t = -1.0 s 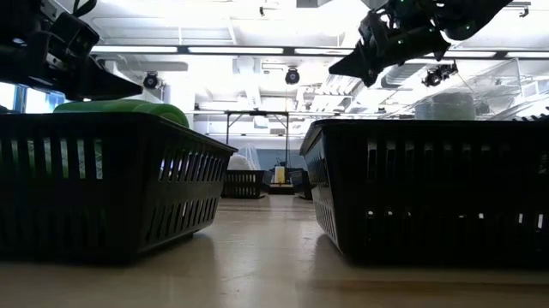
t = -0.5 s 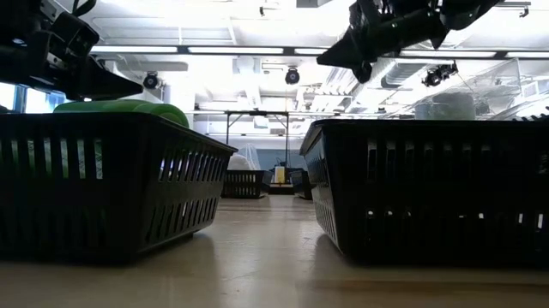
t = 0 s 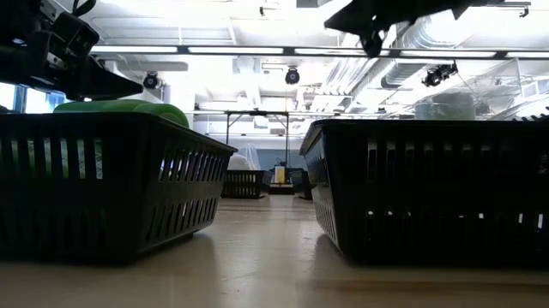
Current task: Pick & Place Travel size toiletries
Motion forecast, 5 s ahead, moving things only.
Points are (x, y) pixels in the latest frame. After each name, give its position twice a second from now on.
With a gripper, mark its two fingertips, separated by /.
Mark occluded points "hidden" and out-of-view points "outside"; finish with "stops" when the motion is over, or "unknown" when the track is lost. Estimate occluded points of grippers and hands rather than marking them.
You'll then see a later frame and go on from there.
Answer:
robot's right gripper: (322, 26)/(322, 26) outside (382, 21)/(382, 21) (419, 22)/(419, 22) (437, 36)/(437, 36) (432, 61)/(432, 61) (423, 85)/(423, 85) (422, 91)/(422, 91) stops

